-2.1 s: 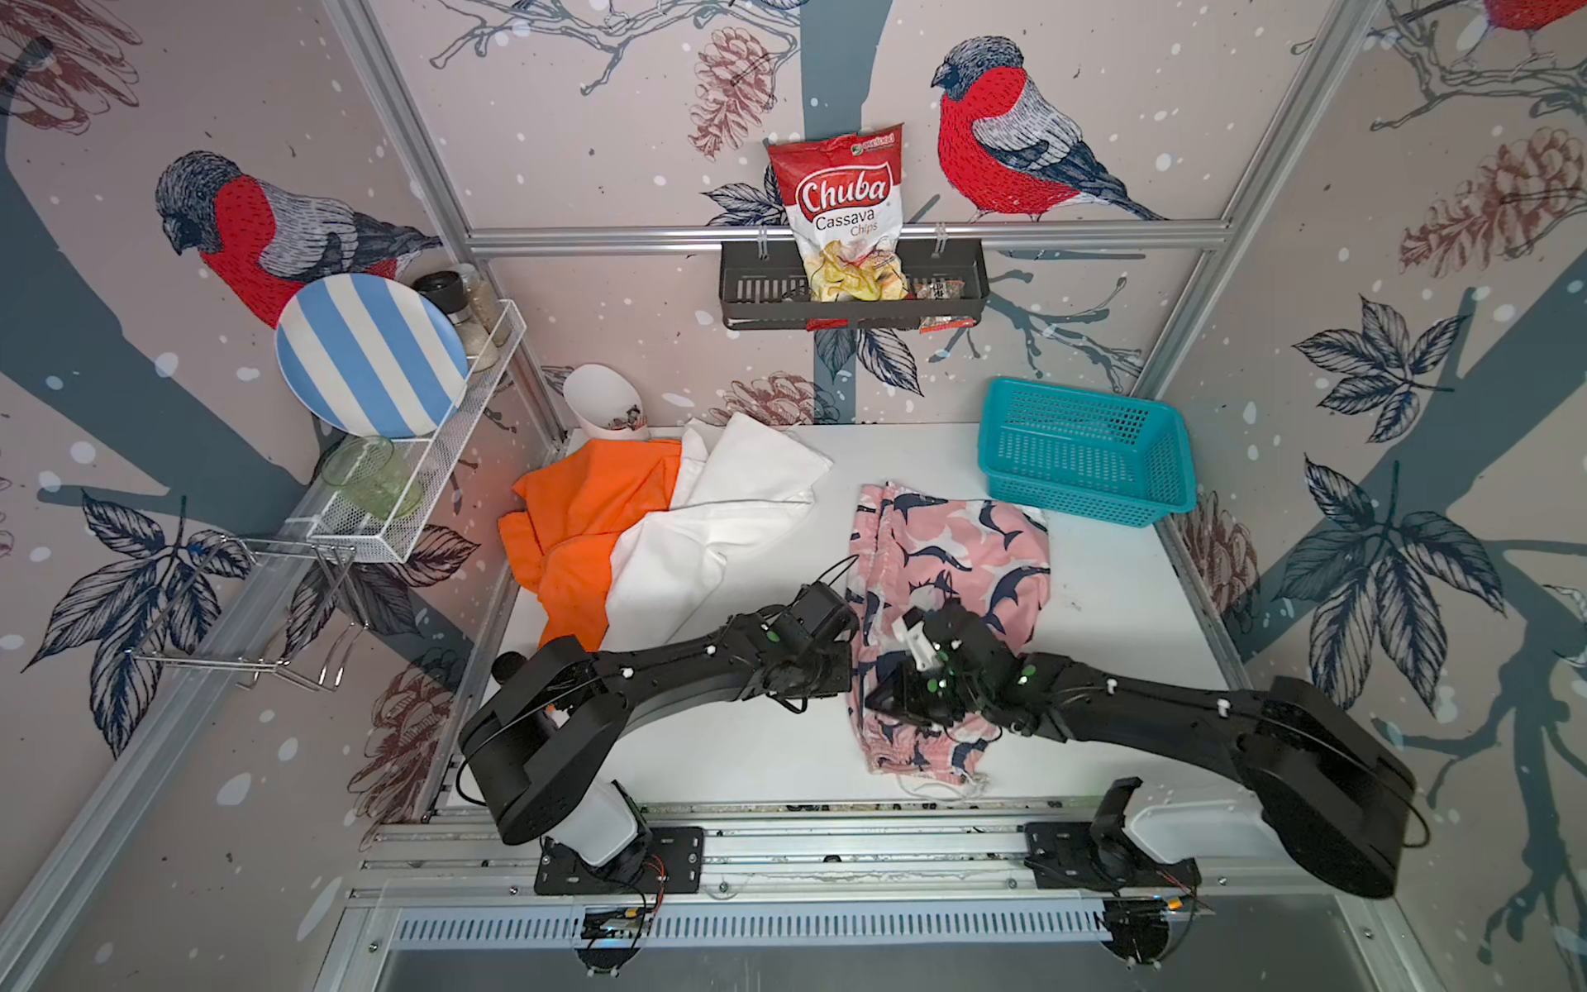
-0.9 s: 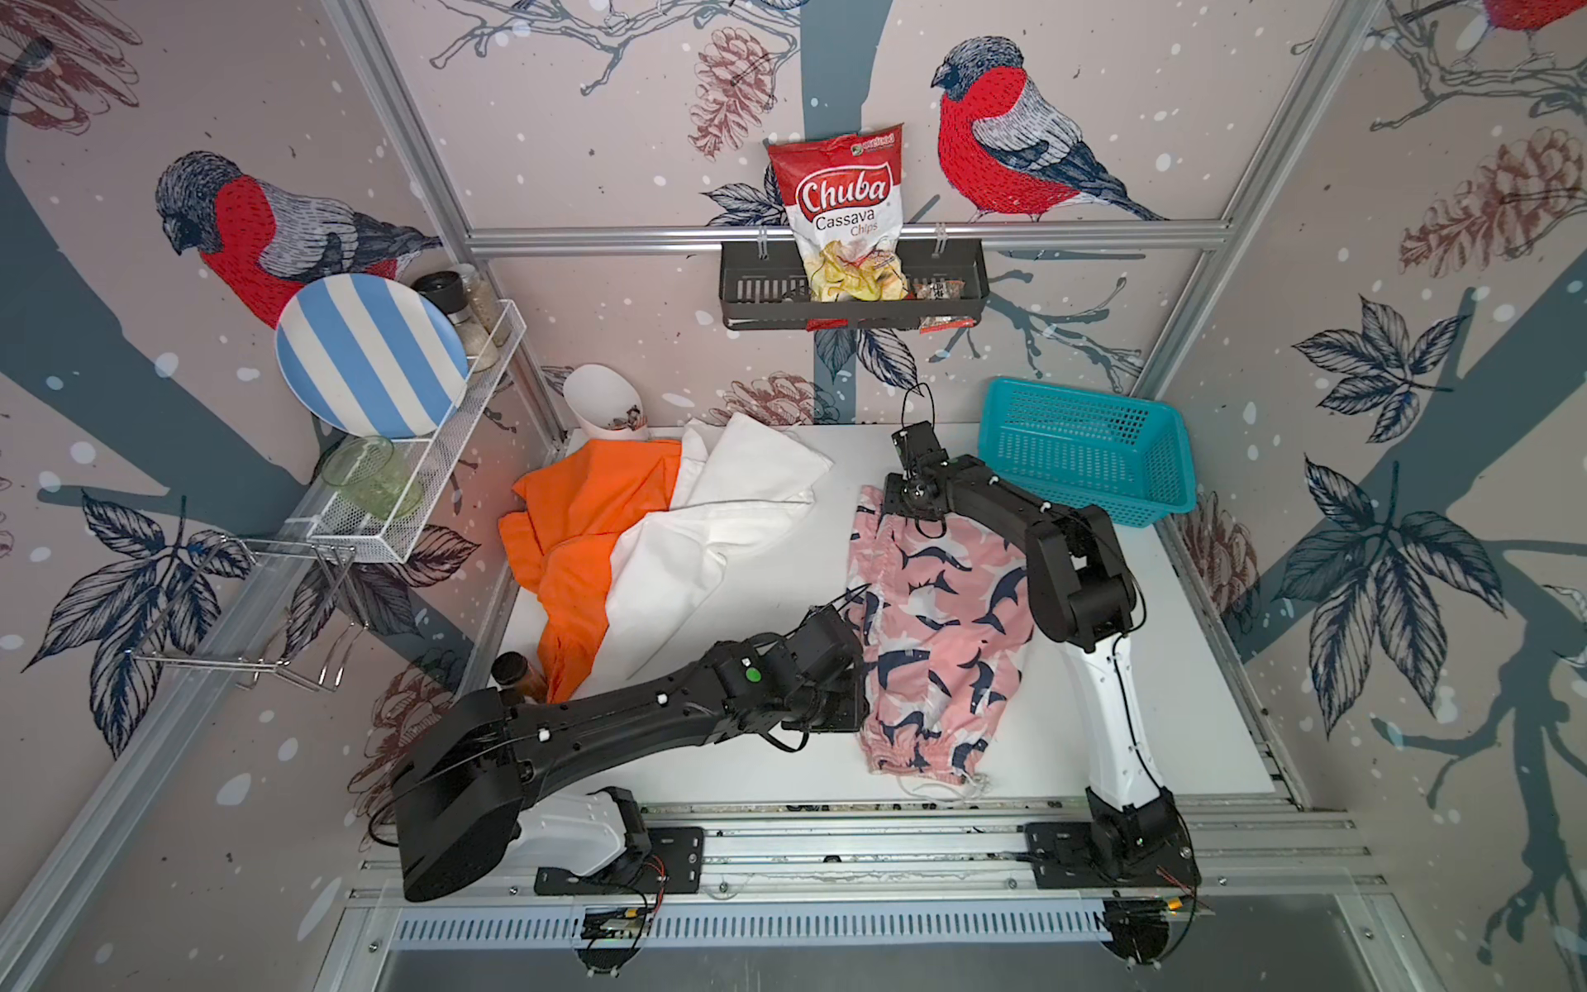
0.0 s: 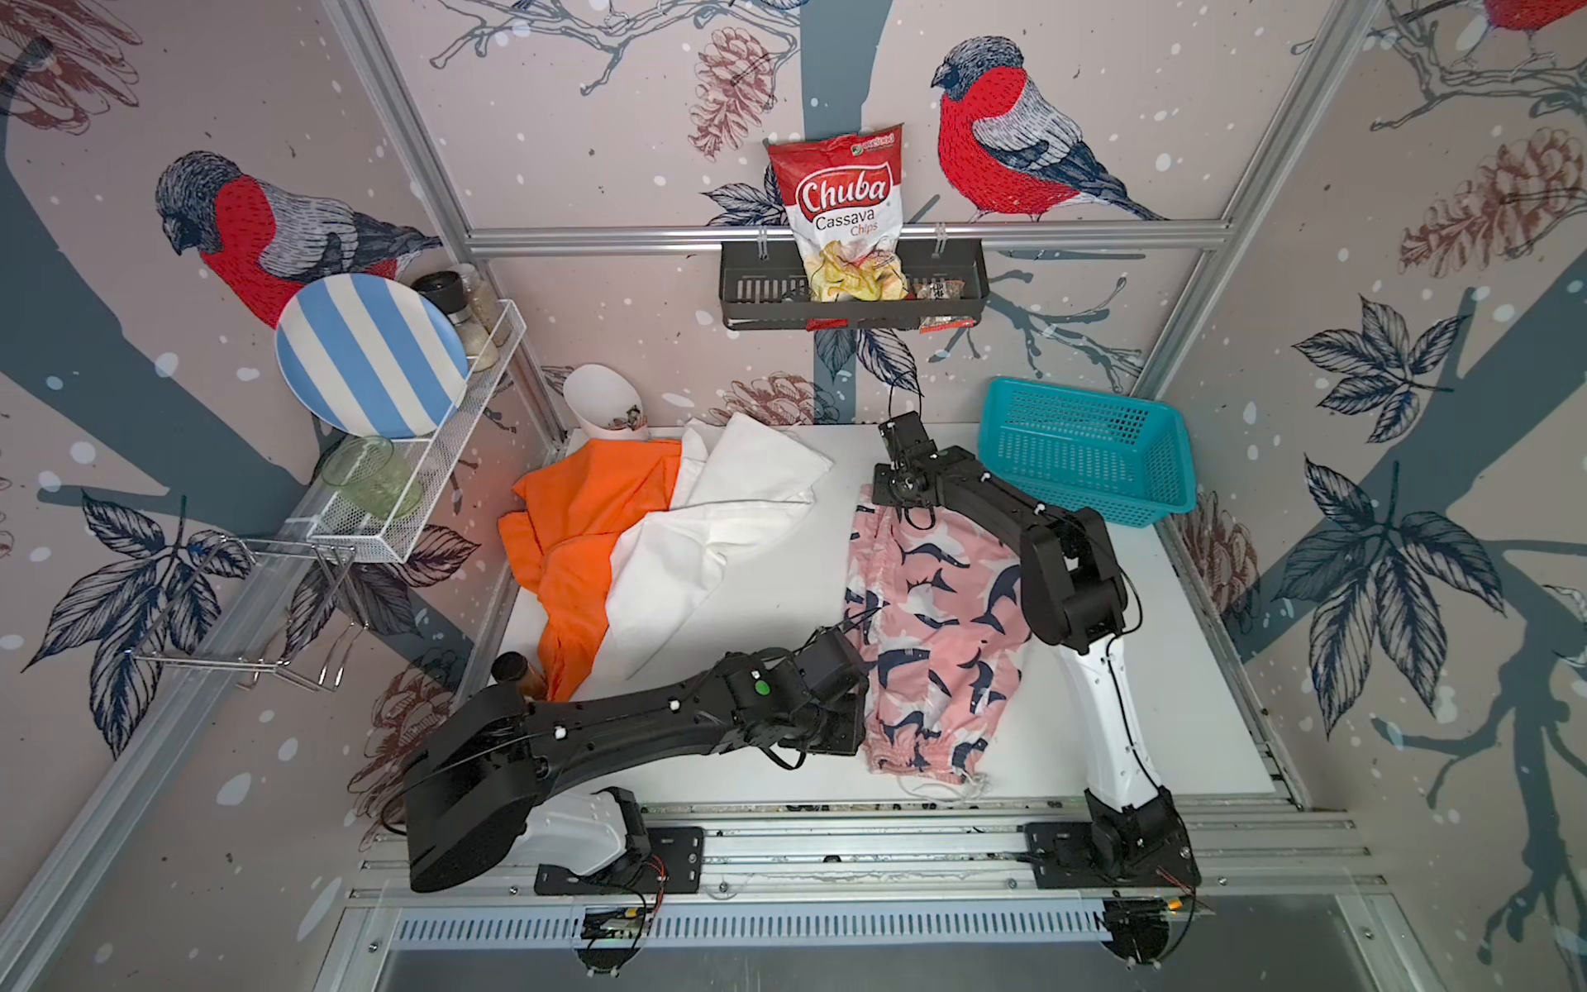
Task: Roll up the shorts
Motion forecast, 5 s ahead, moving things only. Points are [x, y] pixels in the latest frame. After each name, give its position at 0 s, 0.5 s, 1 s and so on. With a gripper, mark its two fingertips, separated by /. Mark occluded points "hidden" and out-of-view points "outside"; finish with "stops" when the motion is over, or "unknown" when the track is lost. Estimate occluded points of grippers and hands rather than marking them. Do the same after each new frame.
robot's left gripper: [842, 734]/[864, 736] [834, 763]/[854, 766] [833, 748]/[858, 751] [832, 745]/[859, 748] [855, 753]/[864, 754] [799, 690]/[821, 688] [814, 605]/[818, 605] [815, 594]/[815, 594] [828, 604]/[828, 604] [827, 601]/[827, 601] [814, 590]/[816, 589]
robot's right gripper: [886, 491]/[888, 491] [886, 475]/[887, 475] [871, 475]/[872, 475] [861, 475]/[862, 475] [828, 492]/[828, 492] [834, 447]/[860, 458] [920, 586]/[951, 591] [871, 599]/[901, 601] [840, 590]/[848, 591] [833, 602]/[838, 603] [858, 540]/[885, 553]

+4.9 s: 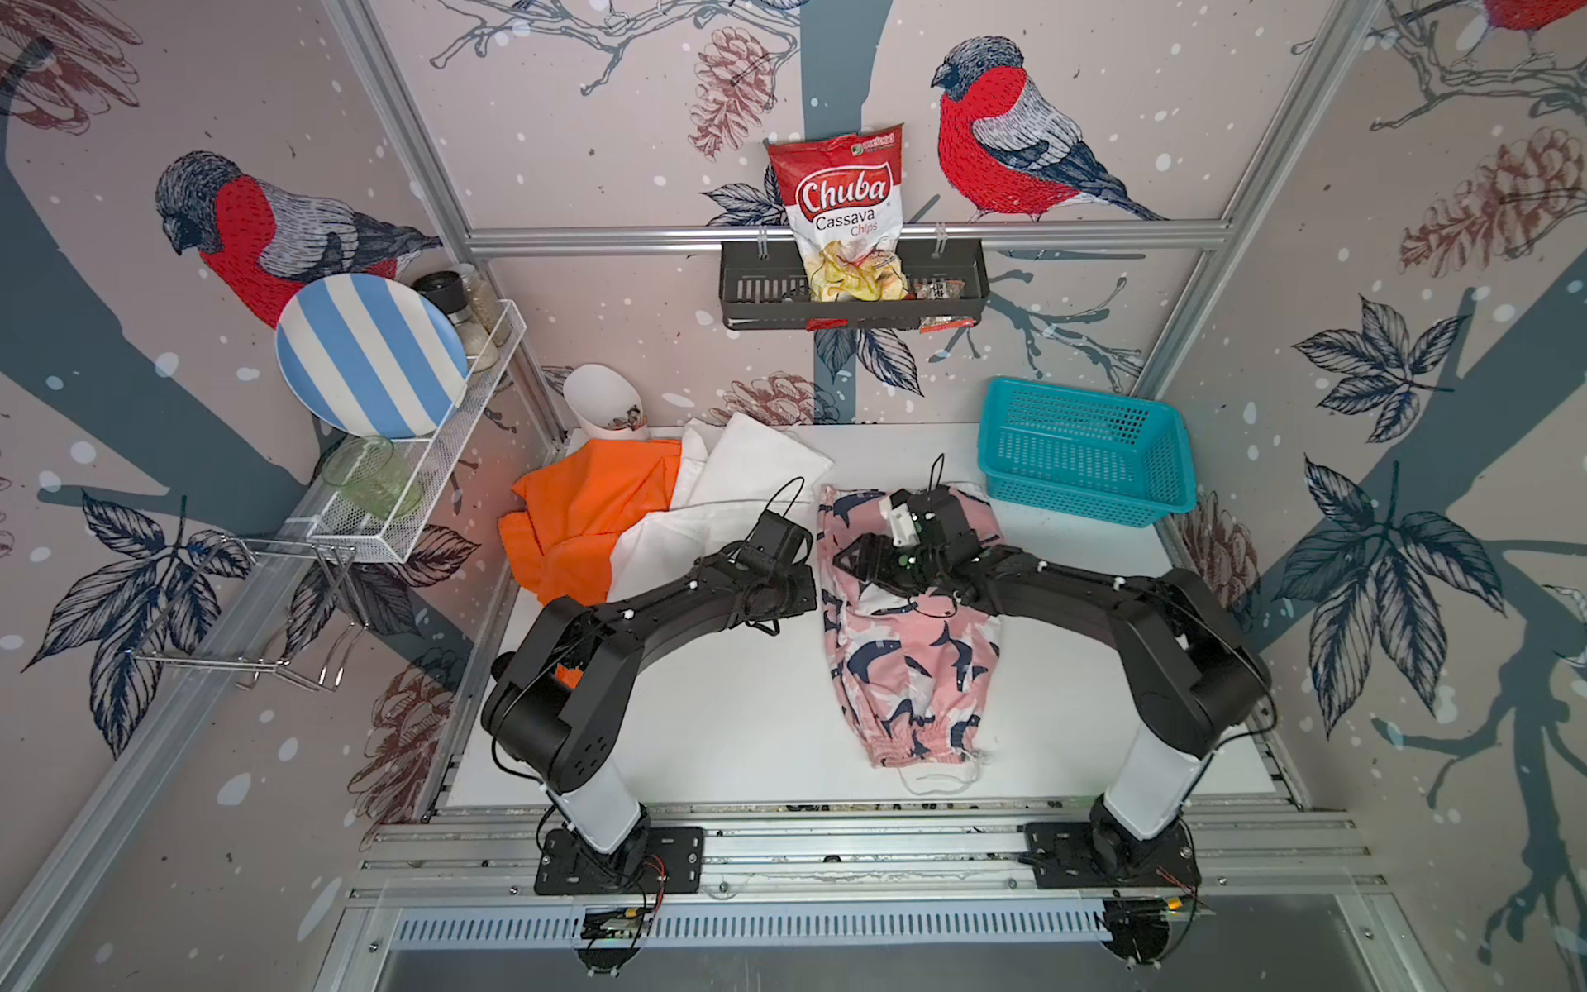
pink shark-print shorts: [910, 613] [908, 606] [901, 587] [902, 585] [904, 585] [900, 570] [898, 558] [897, 557] [895, 563] stops
robot's left gripper: [803, 597]/[805, 596] [872, 639]/[873, 639] [843, 618]/[843, 618] [850, 596]/[853, 596] [840, 695]/[842, 695] [829, 678]/[829, 678] [822, 663]/[822, 663] [826, 659]/[826, 659] [820, 641]/[823, 641] [815, 667]/[815, 667] [783, 620]/[808, 618]
robot's right gripper: [835, 560]/[863, 573] [946, 546]/[974, 564] [941, 550]/[962, 567] [948, 520]/[976, 530] [918, 590]/[965, 570] [903, 717]/[924, 650] [909, 704]/[920, 641] [885, 691]/[891, 639] [875, 674]/[876, 671] [861, 703]/[862, 699] [877, 645]/[879, 644]

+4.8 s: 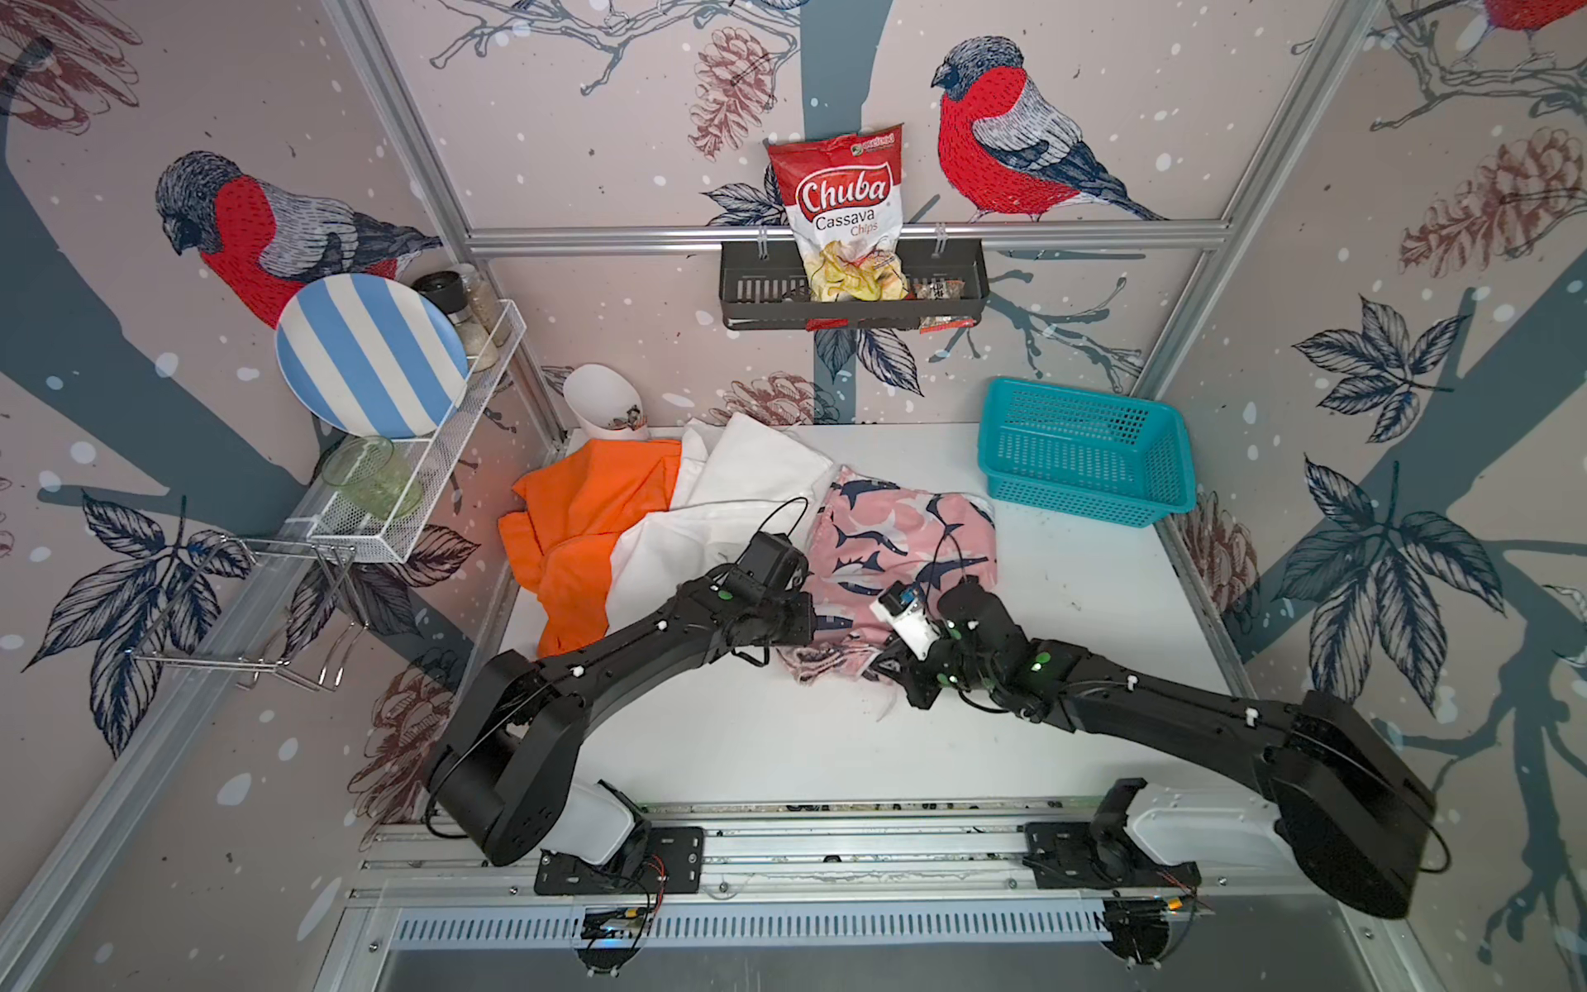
pink shark-print shorts: [893, 573] [893, 578] [895, 578] [894, 578] [893, 578] [897, 581] [909, 607] [925, 628] stops
robot's left gripper: [796, 624]/[817, 622] [783, 630]/[812, 627] [802, 646]/[833, 644] [804, 643]/[814, 642] [804, 641]/[813, 641] [802, 637]/[810, 637] [799, 611]/[808, 609] [765, 597]/[792, 592] [781, 659]/[819, 647] [814, 648]/[815, 647] [813, 643]/[814, 643]
robot's right gripper: [872, 663]/[874, 660] [873, 660]/[875, 660] [871, 664]/[873, 665] [864, 657]/[888, 659] [847, 660]/[878, 635] [844, 688]/[876, 647] [809, 710]/[838, 673] [840, 696]/[848, 691] [848, 715]/[858, 708] [818, 708]/[868, 674] [807, 719]/[853, 677]

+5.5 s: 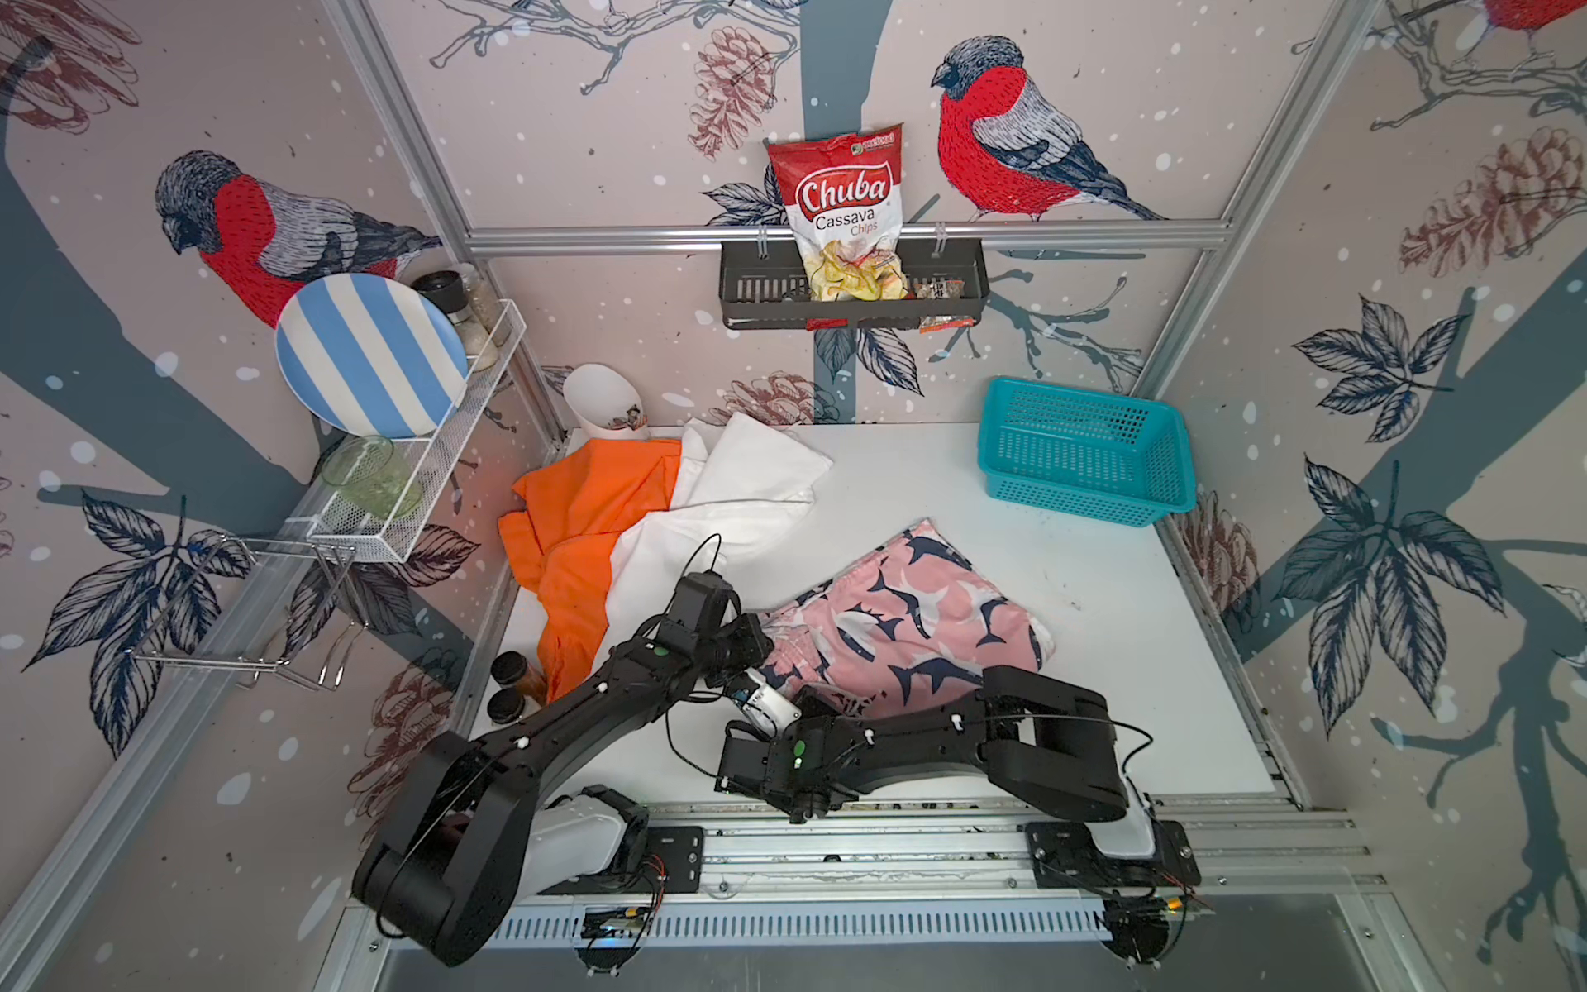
pink shark-print shorts: [898, 642] [924, 644] [967, 632] [976, 628] [981, 622] [978, 610] [958, 609] [932, 616] stops
robot's left gripper: [770, 647]/[771, 647] [757, 636]/[781, 623] [801, 658]/[838, 651] [849, 654]/[885, 649] [849, 666]/[889, 663] [853, 638]/[869, 638] [831, 640]/[832, 640] [813, 645]/[814, 645] [771, 645]/[816, 637] [812, 632]/[862, 622] [826, 638]/[836, 635]
robot's right gripper: [808, 694]/[810, 692] [845, 734]/[848, 732] [900, 700]/[901, 701] [903, 700]/[904, 701] [905, 694]/[907, 695] [903, 682]/[912, 685] [873, 681]/[922, 657] [863, 690]/[876, 674] [879, 684]/[881, 683] [893, 685]/[895, 686] [876, 669]/[911, 662]

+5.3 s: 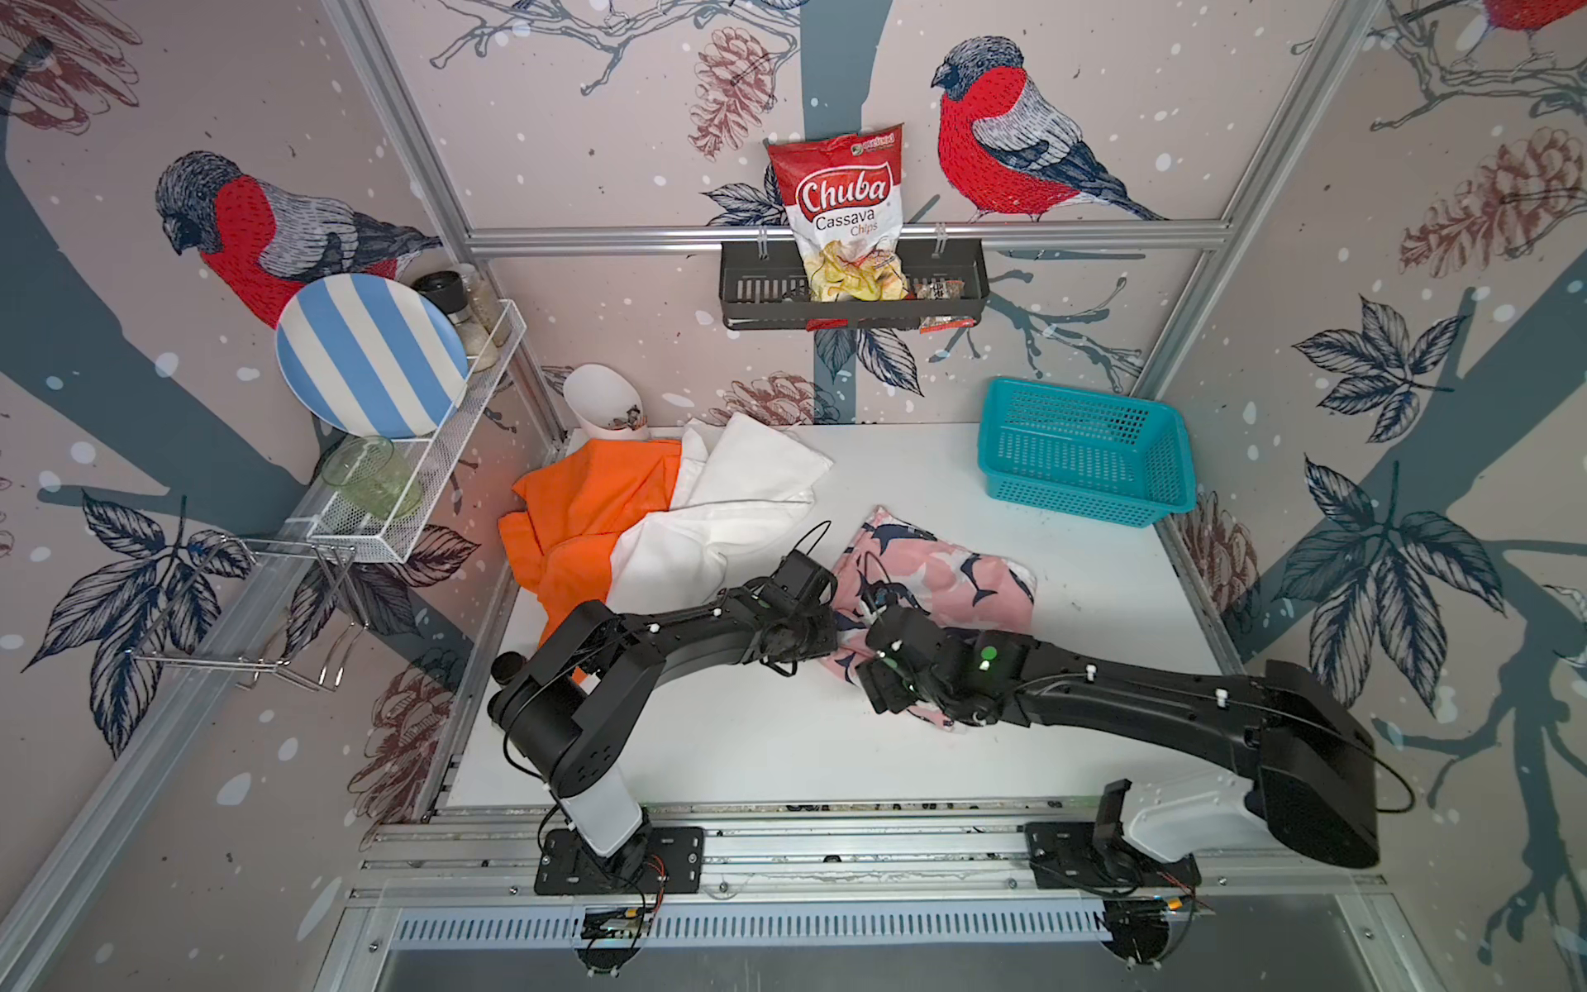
pink shark-print shorts: [930, 615] [895, 613] [881, 620] [877, 630] [877, 632] [877, 634] [875, 637] [881, 649] stops
robot's left gripper: [819, 642]/[828, 640] [791, 651]/[806, 648] [748, 646]/[793, 634] [762, 646]/[810, 632] [767, 644]/[782, 640] [768, 645]/[783, 641] [747, 632]/[782, 622] [737, 611]/[780, 598] [769, 629]/[806, 620] stops
robot's right gripper: [862, 673]/[907, 645] [869, 691]/[883, 675] [852, 689]/[855, 688] [843, 698]/[846, 699] [821, 681]/[862, 660] [819, 716]/[857, 668] [827, 699]/[829, 697] [834, 692]/[835, 692] [865, 693]/[867, 695] [849, 638]/[886, 637] [837, 717]/[886, 672]

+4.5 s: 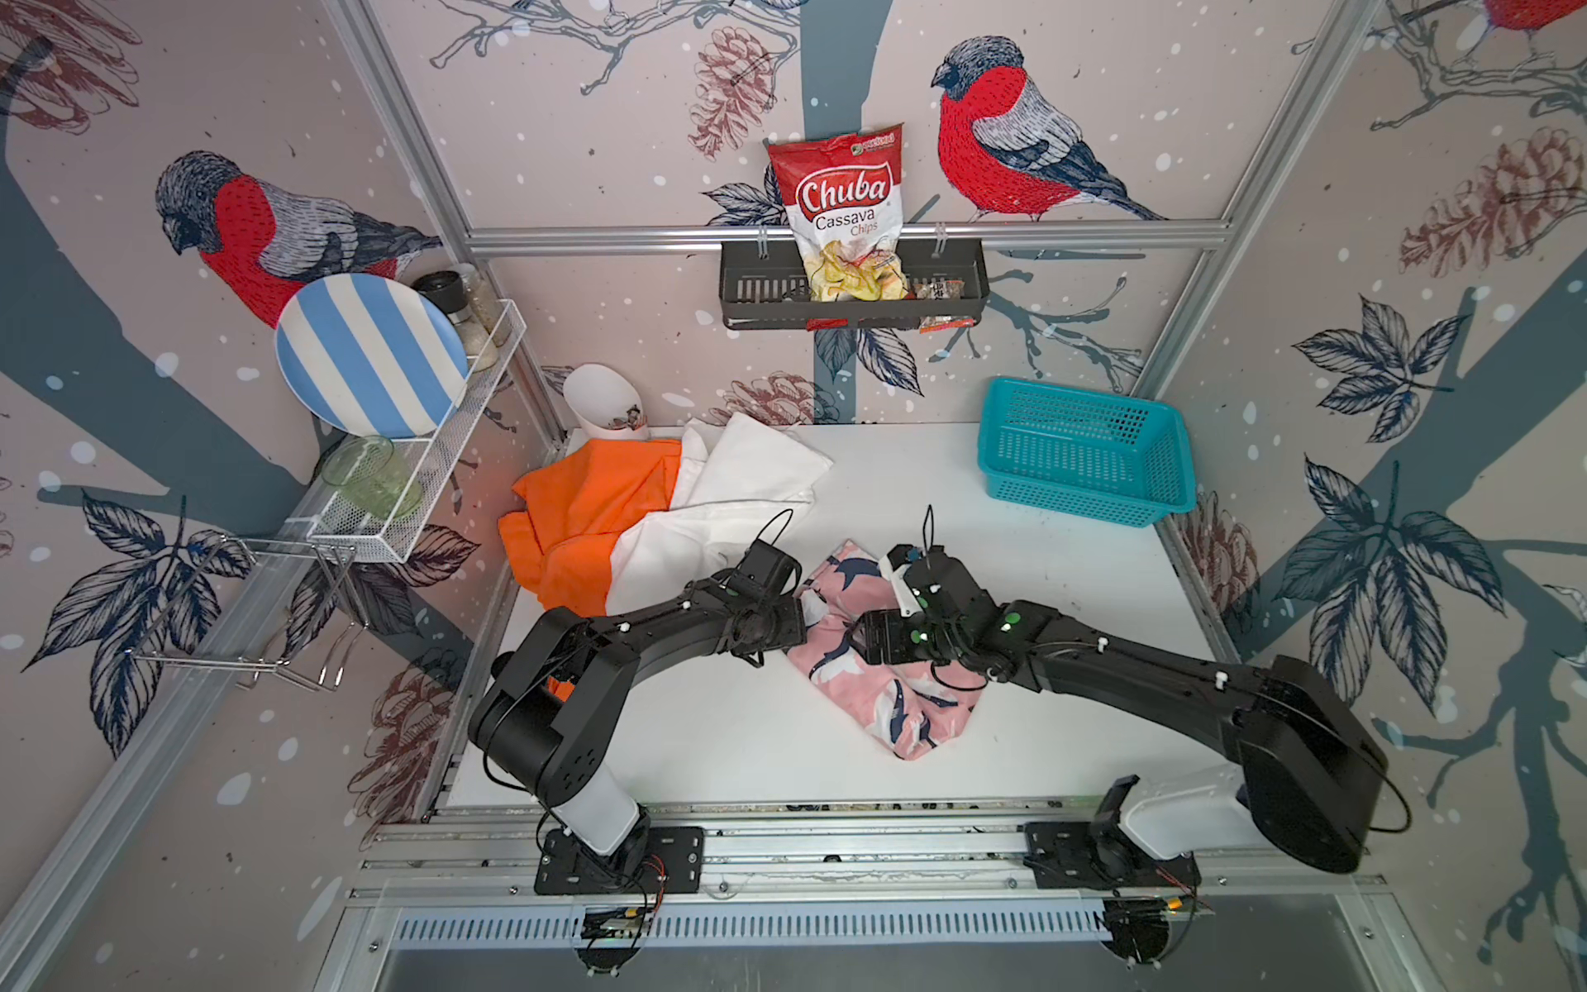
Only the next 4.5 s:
robot's left gripper: [766, 636]/[801, 629] [766, 634]/[801, 626] [753, 628]/[793, 619] [751, 615]/[796, 605] [780, 626]/[823, 619] [781, 622]/[824, 616] [787, 617]/[829, 612] stops
robot's right gripper: [847, 638]/[886, 634] [840, 720]/[888, 675] [843, 716]/[858, 703] [869, 706]/[881, 709] [867, 680]/[899, 686] [878, 660]/[926, 653] [879, 661]/[930, 648] [885, 655]/[936, 641] [878, 662]/[931, 643] [872, 672]/[925, 648]

